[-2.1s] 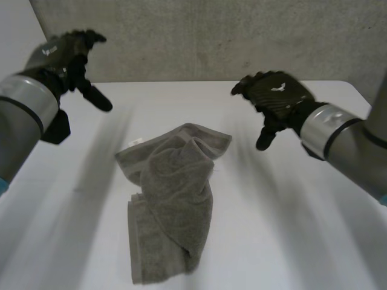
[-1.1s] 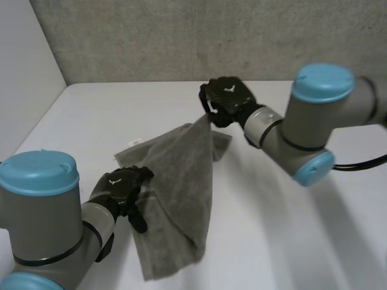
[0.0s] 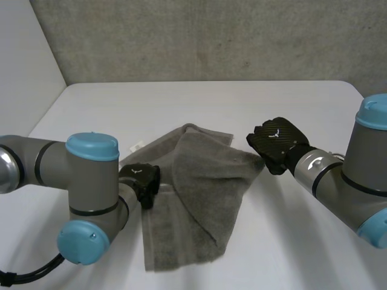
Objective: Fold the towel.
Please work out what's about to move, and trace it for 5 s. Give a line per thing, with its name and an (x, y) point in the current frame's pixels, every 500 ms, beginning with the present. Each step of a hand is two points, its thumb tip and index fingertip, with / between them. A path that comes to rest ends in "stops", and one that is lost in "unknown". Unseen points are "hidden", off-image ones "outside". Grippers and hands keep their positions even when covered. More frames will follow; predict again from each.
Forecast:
gray towel: (191, 192) (189, 177) (176, 149) (168, 140) (152, 130) (150, 130) (194, 152) (222, 145) (216, 121) (217, 156) (238, 203)
left black robot hand: (148, 205)/(156, 192) (148, 157)/(153, 146) (122, 98)/(128, 84) (98, 116)/(103, 100) (75, 79)/(82, 60) (74, 84)/(82, 66) (74, 95)/(81, 80) (79, 75)/(85, 63) (91, 62)/(96, 52) (96, 115)/(101, 106) (94, 131)/(99, 122)
right black robot hand: (271, 170)/(263, 159) (273, 122)/(265, 109) (276, 101)/(264, 77) (259, 166)/(244, 130) (243, 164)/(235, 142) (238, 152)/(233, 141) (287, 124)/(277, 111) (314, 89)/(302, 75) (301, 103)/(287, 90) (279, 213)/(261, 200) (271, 257)/(253, 240)

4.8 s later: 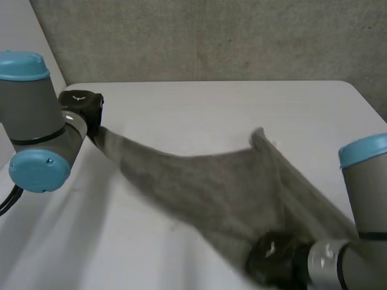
gray towel: (239, 198) (235, 210) (235, 215) (226, 197) (210, 167) (194, 137) (189, 132) (189, 132) (189, 133) (197, 137) (202, 139)
left black robot hand: (94, 134)/(99, 125) (94, 126)/(99, 117) (96, 128)/(100, 119) (95, 136)/(100, 127) (92, 143)/(97, 134) (88, 151)/(94, 142) (82, 153)/(87, 144) (79, 155)/(85, 145) (80, 156)/(86, 147) (67, 160)/(74, 151) (67, 162)/(75, 153)
right black robot hand: (266, 284)/(250, 272) (278, 215)/(258, 192) (284, 182)/(266, 158) (286, 175)/(271, 155) (288, 171)/(275, 153) (289, 166)/(279, 151) (290, 169)/(277, 150) (290, 169)/(275, 152) (283, 167)/(270, 153) (315, 167)/(302, 155) (332, 165)/(320, 154)

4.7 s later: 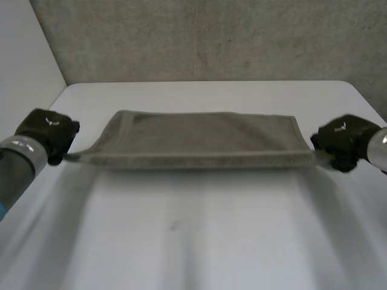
gray towel: (203, 140) (201, 138) (200, 136) (201, 141) (206, 154) (210, 167) (210, 168) (210, 170) (210, 170) (225, 174) (223, 179)
left black robot hand: (58, 161)/(66, 152) (72, 162)/(80, 153) (87, 164)/(95, 155) (96, 158)/(104, 150) (97, 144)/(104, 135) (99, 129)/(105, 121) (100, 140)/(109, 110) (102, 152)/(113, 99) (109, 162)/(120, 105) (107, 158)/(116, 99) (104, 147)/(110, 84)
right black robot hand: (339, 167)/(326, 156) (328, 164)/(316, 153) (318, 161)/(306, 149) (312, 159)/(301, 147) (313, 159)/(302, 147) (314, 159)/(304, 147) (322, 179)/(308, 155) (329, 200)/(313, 163) (340, 200)/(328, 180) (292, 184)/(280, 169) (206, 171)/(190, 150)

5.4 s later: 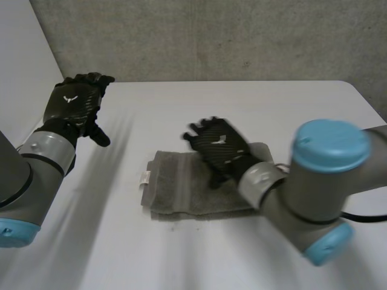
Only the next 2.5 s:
gray towel: (207, 182) (227, 183) (205, 184) (203, 188) stops
left black robot hand: (107, 144)/(113, 79) (120, 146)/(129, 82) (124, 142)/(134, 75) (136, 133)/(145, 65) (147, 143)/(152, 79) (155, 150)/(157, 91)
right black robot hand: (213, 185)/(184, 137) (293, 191)/(280, 175) (188, 197)/(170, 165) (219, 180)/(192, 123) (249, 152)/(227, 96) (273, 129)/(255, 75)

